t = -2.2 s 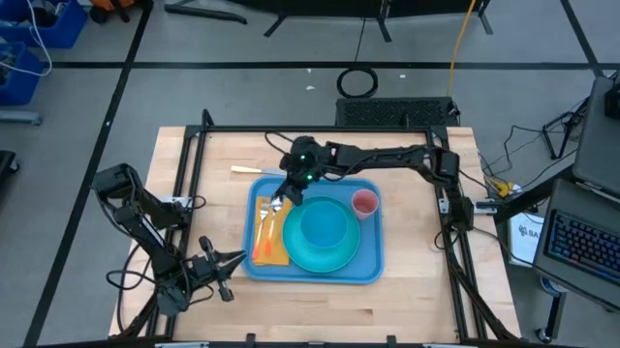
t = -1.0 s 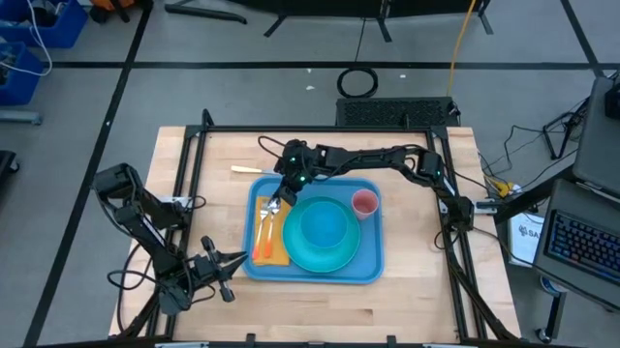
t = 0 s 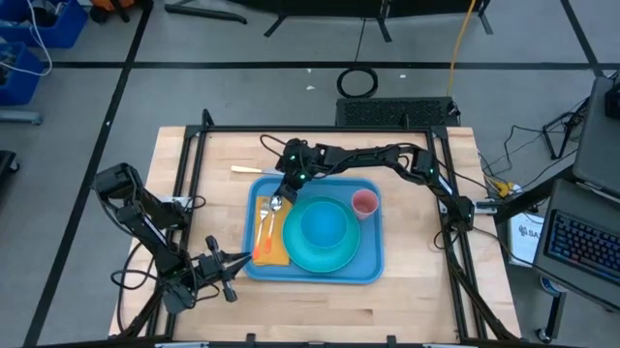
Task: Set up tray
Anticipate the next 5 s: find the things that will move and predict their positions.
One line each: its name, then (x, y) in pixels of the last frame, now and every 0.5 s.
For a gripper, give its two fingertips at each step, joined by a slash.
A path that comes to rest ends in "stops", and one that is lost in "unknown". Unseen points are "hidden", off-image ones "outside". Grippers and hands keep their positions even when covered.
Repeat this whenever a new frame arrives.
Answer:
robot's left gripper: (250, 255)/(251, 258) (250, 255)/(252, 258) (250, 254)/(251, 258) (250, 254)/(252, 258) (250, 254)/(252, 258) (250, 254)/(252, 258) (252, 260)/(253, 263) (262, 259)/(263, 262) (268, 223)/(269, 225) (256, 189)/(261, 195) (238, 181)/(244, 191)
robot's right gripper: (275, 194)/(275, 194) (275, 196)/(275, 196) (272, 196)/(272, 196) (272, 197)/(273, 195) (272, 196)/(272, 194) (266, 195)/(267, 191) (258, 204)/(257, 199) (260, 231)/(259, 225) (297, 258)/(295, 252) (319, 261)/(317, 254) (321, 261)/(318, 255)

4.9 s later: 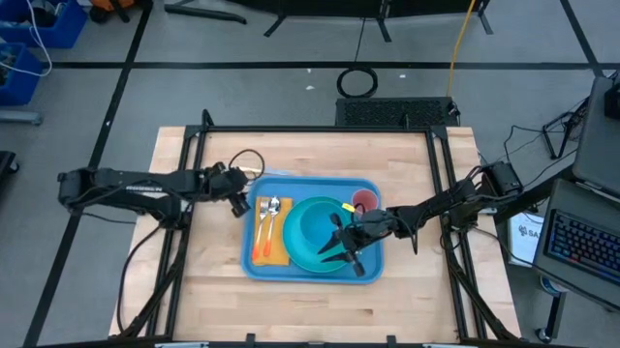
cream-handled knife: (262, 171) (262, 171) (262, 171) (262, 171) (262, 171) (262, 171) (261, 172) (259, 170) (254, 162) (253, 149) (257, 146)
robot's left gripper: (242, 182)/(248, 192) (235, 169)/(240, 180) (236, 167)/(239, 178) (238, 164)/(240, 175) (242, 165)/(243, 176) (240, 166)/(241, 178) (242, 169)/(243, 180) (242, 171)/(244, 179) (245, 172)/(246, 175) (239, 154)/(241, 157) (243, 153)/(243, 153)

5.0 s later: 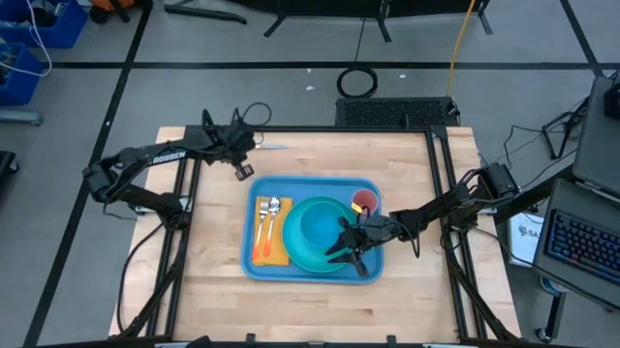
cream-handled knife: (257, 146) (257, 146) (257, 146) (257, 146) (257, 146) (258, 146) (259, 149) (253, 160) (249, 160) (246, 160) (244, 160)
robot's left gripper: (243, 153)/(243, 153) (248, 151)/(250, 160) (244, 150)/(245, 162) (242, 143)/(244, 154) (241, 141)/(243, 149) (242, 137)/(244, 142) (247, 146)/(247, 147) (240, 156)/(240, 156) (237, 141)/(237, 142) (239, 151)/(240, 155) (239, 158)/(239, 167)

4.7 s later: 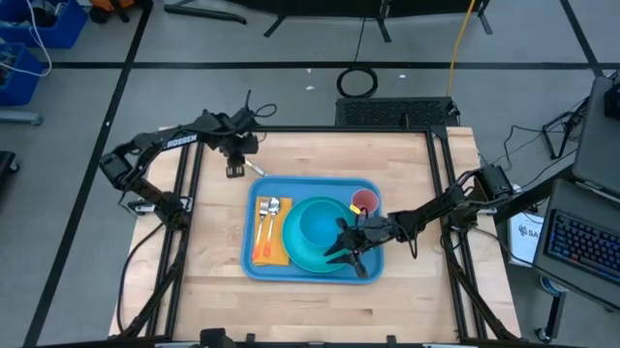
cream-handled knife: (244, 160) (244, 160) (244, 160) (244, 160) (244, 160) (249, 162) (251, 159) (249, 157) (254, 167) (264, 188) (272, 207)
robot's left gripper: (241, 155)/(241, 162) (240, 158)/(239, 167) (238, 156)/(236, 165) (244, 153)/(242, 162) (244, 157)/(242, 166) (244, 164)/(243, 166) (242, 161)/(242, 164) (241, 157)/(242, 159) (249, 170)/(251, 171) (263, 199)/(264, 200) (273, 216)/(275, 217)

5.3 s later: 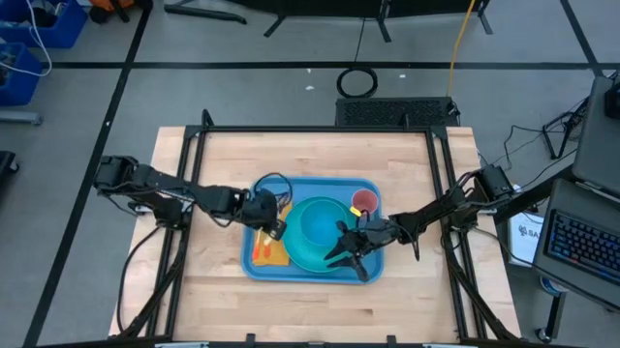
cream-handled knife: (274, 215) (273, 216) (285, 215) (298, 220) (302, 221) (303, 221) (303, 220) (304, 220) (302, 222) (294, 218) (280, 219)
robot's left gripper: (276, 222)/(278, 223) (278, 215)/(280, 217) (290, 218)/(292, 220) (301, 226)/(303, 228) (300, 226)/(302, 229) (300, 226)/(302, 229) (300, 226)/(302, 228) (301, 228)/(301, 228) (300, 238)/(301, 239) (290, 264)/(291, 265) (273, 255)/(273, 256)
robot's right gripper: (327, 266)/(324, 261) (324, 266)/(321, 260) (311, 250)/(311, 235) (304, 235)/(307, 219) (306, 224)/(312, 210) (304, 219)/(309, 205) (304, 213)/(306, 206) (303, 209)/(303, 209) (300, 213)/(300, 213) (288, 205)/(288, 205) (271, 204)/(271, 204)

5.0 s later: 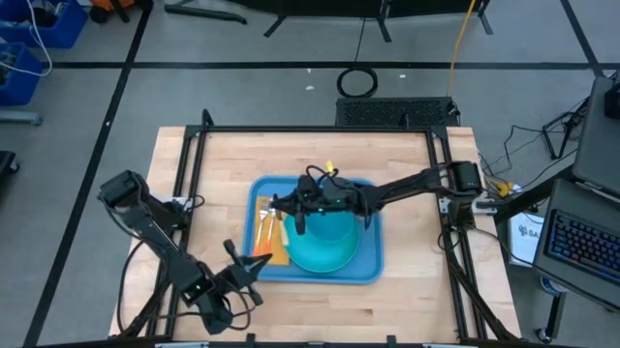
cream-handled knife: (280, 219) (275, 219) (271, 219) (272, 218) (273, 223) (272, 224) (269, 230) (273, 230) (274, 230) stops
robot's left gripper: (273, 255)/(273, 256) (254, 257)/(255, 257) (244, 288)/(243, 290) (243, 280)/(242, 282) stops
robot's right gripper: (271, 204)/(271, 204) (270, 197)/(270, 197) (262, 201)/(262, 201) (265, 200)/(265, 200) (264, 205)/(264, 205) (262, 206)/(262, 206) (260, 210)/(260, 210) (264, 209)/(264, 209) (269, 206)/(269, 206) (273, 205)/(273, 205) (273, 205)/(274, 204)

